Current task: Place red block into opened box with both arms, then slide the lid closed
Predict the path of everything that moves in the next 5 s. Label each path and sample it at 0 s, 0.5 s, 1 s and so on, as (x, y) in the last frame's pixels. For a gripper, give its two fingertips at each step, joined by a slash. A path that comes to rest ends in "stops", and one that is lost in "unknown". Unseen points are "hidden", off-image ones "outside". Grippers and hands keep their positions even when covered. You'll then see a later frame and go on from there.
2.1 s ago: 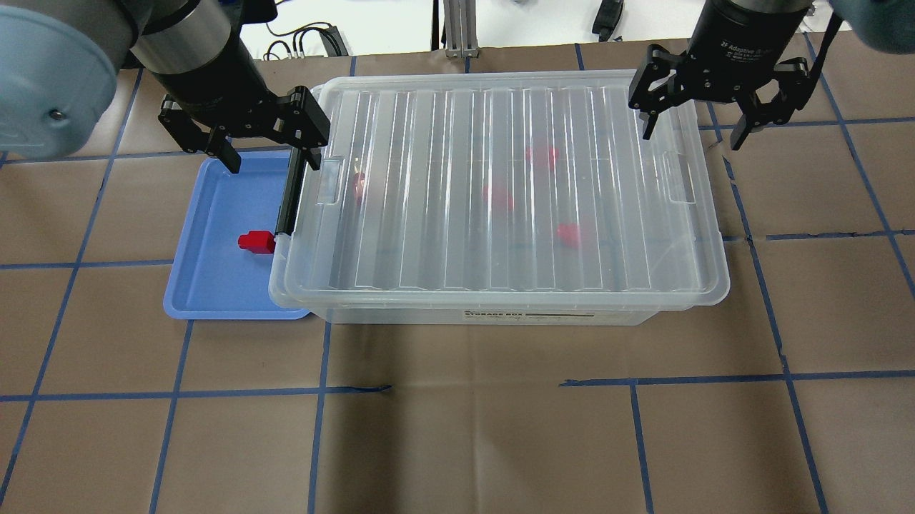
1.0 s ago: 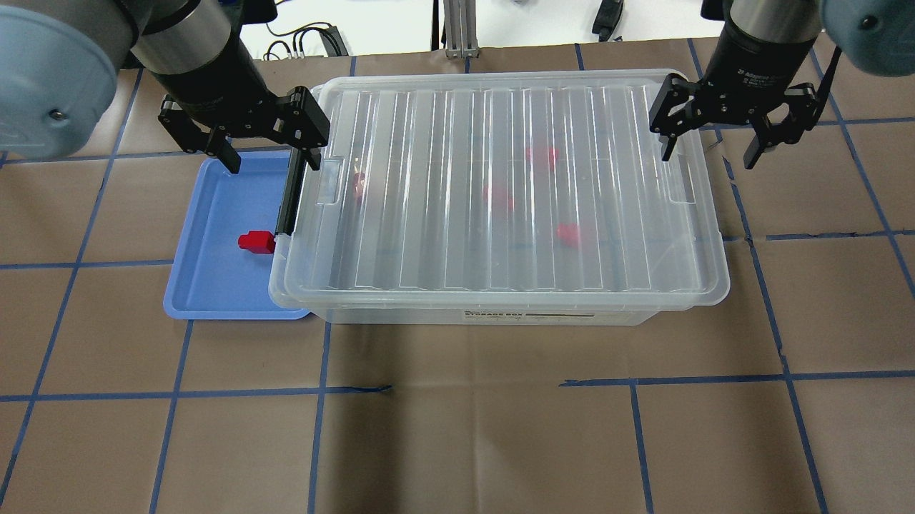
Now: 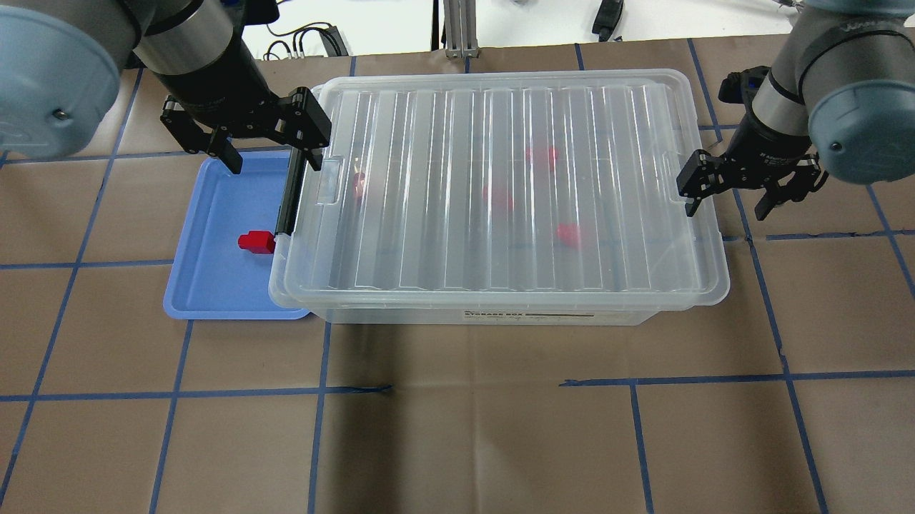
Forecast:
clear ribbed plastic lid: (506, 186) (509, 183) (548, 184) (588, 185) (635, 190) (656, 188) stops
robot's left gripper: (243, 168)/(316, 164) (243, 168)/(317, 164) (243, 168)/(317, 164) (243, 168)/(316, 164) (244, 160)/(313, 170) (250, 149)/(300, 185) (220, 137)/(238, 190) (209, 143)/(208, 195) (222, 164)/(215, 213) (240, 182)/(231, 225) (258, 205)/(250, 247)
robot's right gripper: (692, 211)/(756, 215) (699, 211)/(763, 210) (727, 211)/(791, 207) (780, 211)/(844, 206) (838, 220)/(905, 214) (866, 215)/outside (875, 162)/outside (770, 109)/(855, 119) (677, 110)/(760, 125) (657, 118)/(739, 131) (655, 122)/(737, 133)

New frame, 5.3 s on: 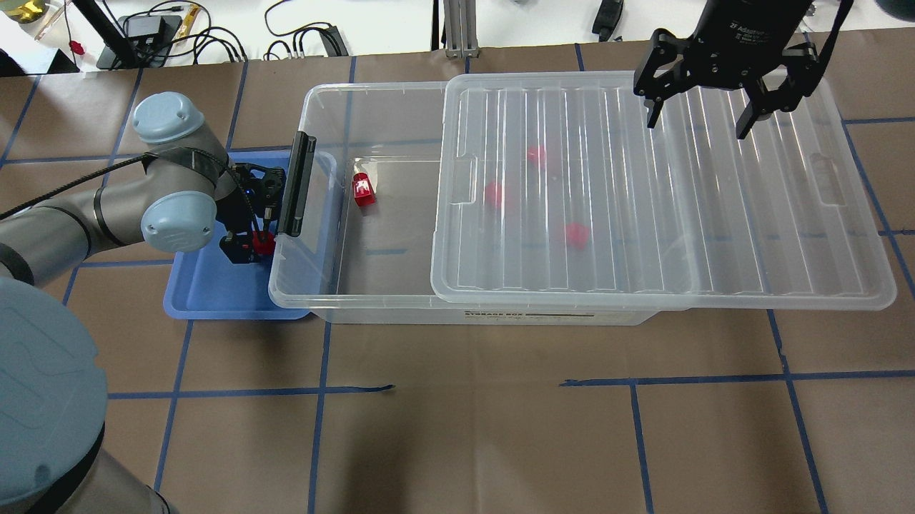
red block: (256, 243) (256, 233) (245, 206) (263, 173) (300, 174) (332, 198) (364, 222) (381, 235) stops
robot's left gripper: (264, 218)/(256, 258) (262, 227)/(259, 247) (249, 202)/(246, 219) (254, 168)/(251, 186) (332, 154)/(333, 173) (370, 200)/(370, 217) (381, 221)/(381, 237) (383, 226)/(383, 243) (378, 191)/(379, 233) (363, 152)/(365, 200) (331, 129)/(345, 182)
robot's right gripper: (654, 124)/(735, 134) (654, 123)/(735, 133) (654, 123)/(735, 133) (653, 123)/(734, 133) (653, 124)/(734, 135) (653, 125)/(734, 135) (653, 125)/(734, 135) (653, 126)/(734, 136) (654, 126)/(734, 136) (697, 120)/(778, 125) (852, 137)/outside

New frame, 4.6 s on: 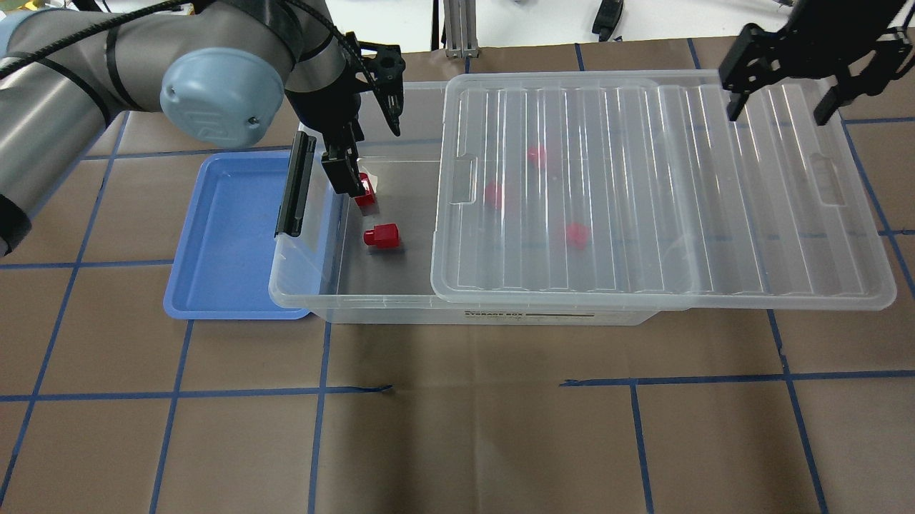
clear ribbed plastic lid: (656, 188) (656, 188) (656, 188) (651, 188) (633, 187) (611, 185) (580, 184) (551, 184) (525, 185) (511, 184) (509, 184)
robot's left gripper: (356, 143)/(358, 193) (322, 128)/(345, 179) (266, 131)/(322, 159) (217, 152)/(287, 156) (209, 166)/(283, 158) stops
robot's right gripper: (733, 118)/(814, 122) (883, 150)/outside outside (895, 204)/outside (853, 202)/outside (820, 198)/(886, 207) (787, 194)/(852, 201) (760, 192)/(822, 203) (730, 193)/(790, 206) (718, 193)/(778, 204) (737, 172)/(803, 178)

